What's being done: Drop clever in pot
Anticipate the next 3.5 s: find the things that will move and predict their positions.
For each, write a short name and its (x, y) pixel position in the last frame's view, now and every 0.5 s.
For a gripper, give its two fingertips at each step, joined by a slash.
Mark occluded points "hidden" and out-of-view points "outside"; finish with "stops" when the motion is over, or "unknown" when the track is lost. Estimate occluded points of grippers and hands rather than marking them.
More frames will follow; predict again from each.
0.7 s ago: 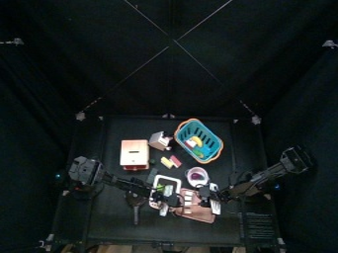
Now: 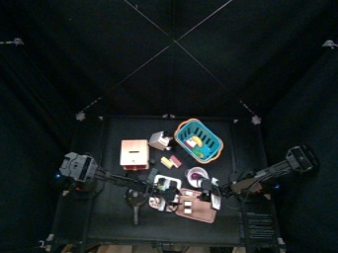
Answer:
toy cleaver: (198, 190) (198, 182) (198, 177) (198, 174) (199, 172) (199, 174) (199, 176) (198, 178)
robot's left gripper: (182, 199)/(179, 210) (173, 184)/(171, 196) (163, 171)/(162, 183) (155, 166)/(155, 178) (152, 166)/(152, 177) stops
robot's right gripper: (200, 198)/(200, 195) (203, 196)/(203, 194) (203, 186)/(204, 184) (206, 180)/(208, 178) (206, 177)/(208, 176) (206, 182)/(208, 181) stops

